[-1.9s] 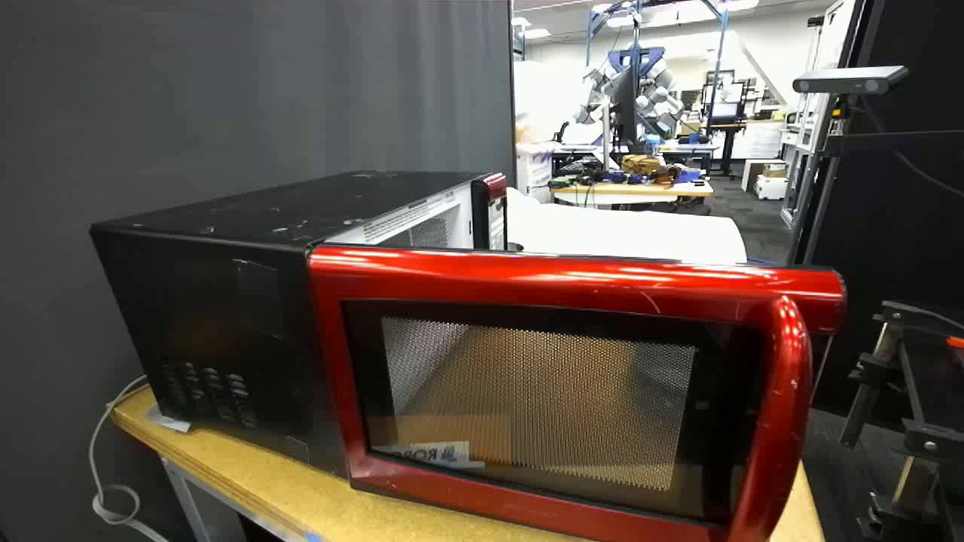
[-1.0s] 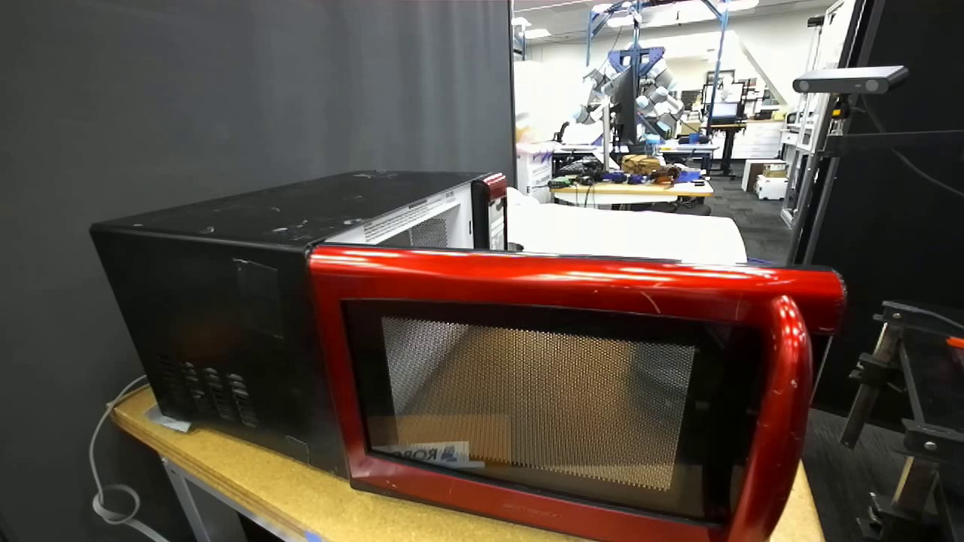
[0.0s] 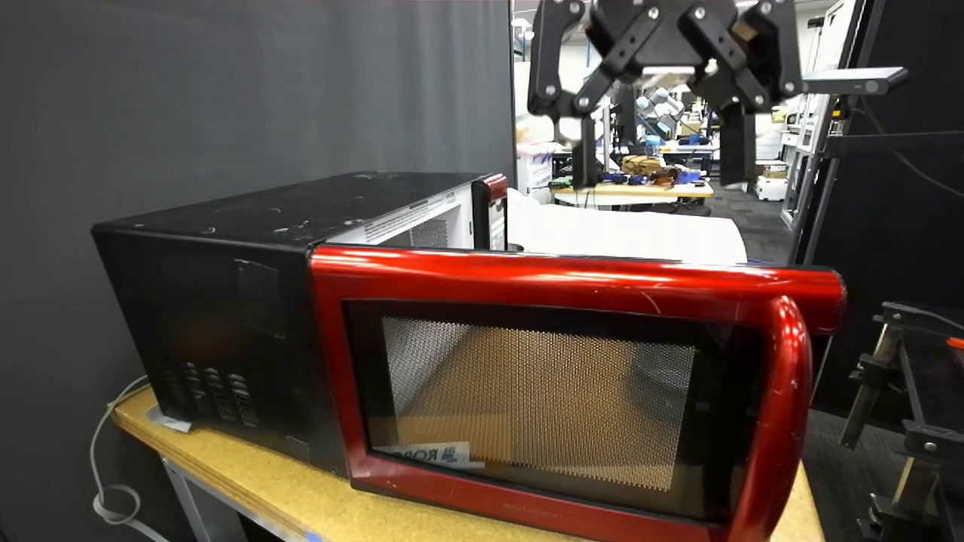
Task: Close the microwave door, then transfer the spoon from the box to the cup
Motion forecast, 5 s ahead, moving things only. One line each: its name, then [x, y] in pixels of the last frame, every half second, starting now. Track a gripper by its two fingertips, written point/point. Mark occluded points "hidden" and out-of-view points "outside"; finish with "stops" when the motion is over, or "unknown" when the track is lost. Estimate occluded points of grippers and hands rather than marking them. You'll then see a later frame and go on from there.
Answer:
red microwave door: [565, 388] [561, 384] [504, 342] [463, 326] [449, 321] stops
gripper: [723, 188]/[589, 192] [727, 296]/[592, 296] [675, 220]/[587, 229] [614, 183]/[541, 192] [613, 198]/[534, 200] [642, 219]/[555, 210] [660, 235]/[575, 212] [670, 244]/[588, 218] [653, 241]/[578, 208] [633, 225]/[596, 195] [599, 203]/[592, 196]

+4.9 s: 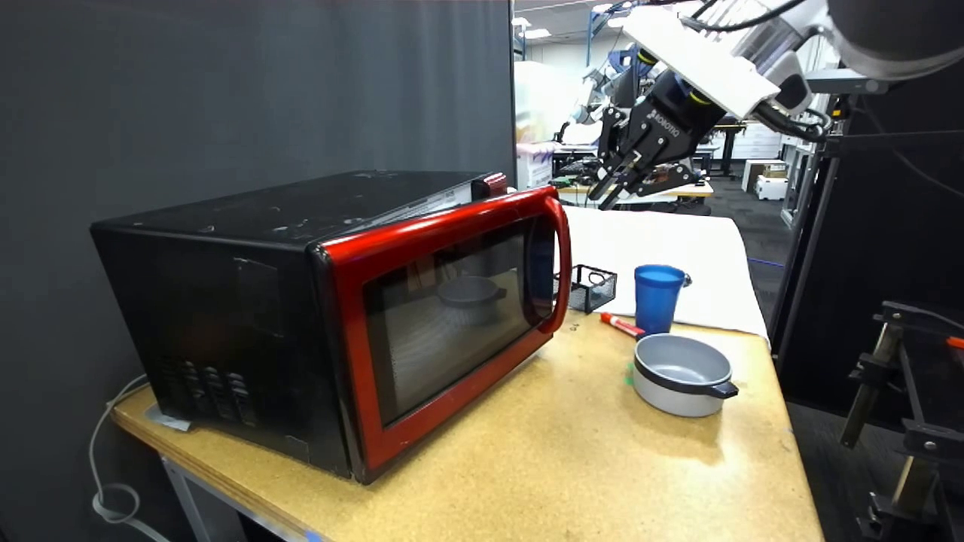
red microwave door: [449, 321] [449, 321] [441, 318] [433, 316] [426, 314] [419, 312] stops
gripper: [603, 209]/[592, 198] [592, 188]/[591, 187] [553, 234]/[552, 233] [489, 229]/[489, 229] [463, 228]/[463, 227] [461, 230]/[461, 229] [457, 239]/[456, 238] [511, 249]/[510, 248] [557, 216]/[557, 216] [605, 175]/[602, 175] [670, 177]/[630, 175]

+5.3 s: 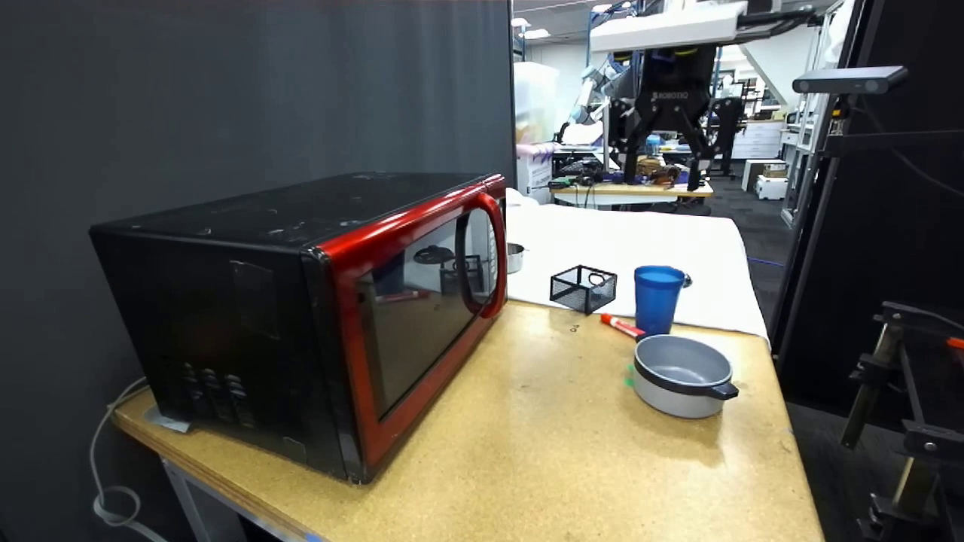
gripper: [686, 188]/[629, 180] [708, 221]/[642, 205] [701, 244]/[637, 223] [698, 252]/[636, 232] [698, 252]/[636, 231] [639, 211]/[589, 188] [615, 225]/[572, 207] [611, 257]/[571, 240] [607, 284]/[570, 266] [606, 287]/[569, 269] [600, 292]/[571, 278]

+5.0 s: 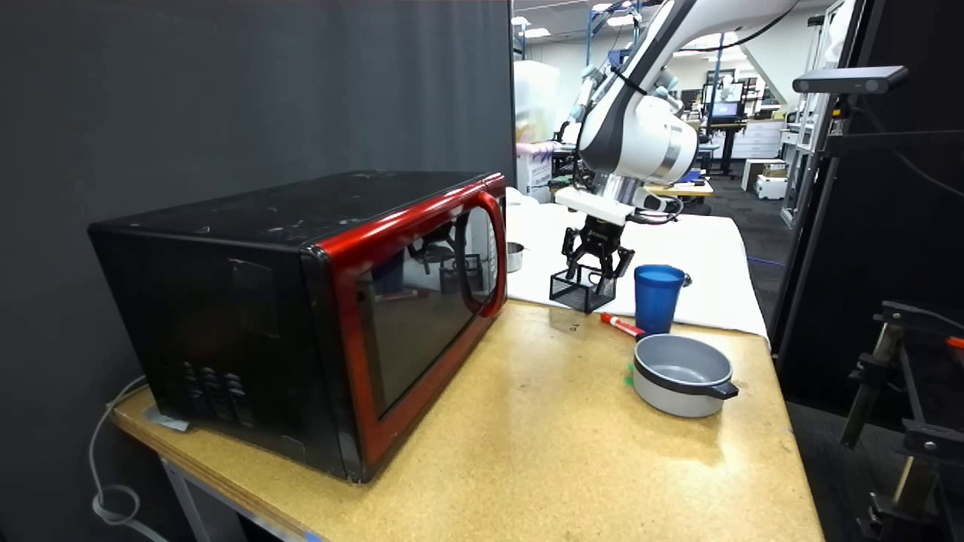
small grey spoon: [589, 288] [586, 273] [583, 259] [585, 242] [613, 218] [650, 217] [655, 237] [653, 262] [651, 287] stops
gripper: [600, 292]/[571, 278] [586, 289]/[577, 284] [576, 271]/[568, 267] [578, 241]/[570, 237] [611, 200]/[601, 196] [657, 193]/[646, 189] [665, 227]/[654, 222] [661, 236]/[650, 231] [653, 236]/[641, 229] [663, 244]/[630, 225] [671, 244]/[629, 221]

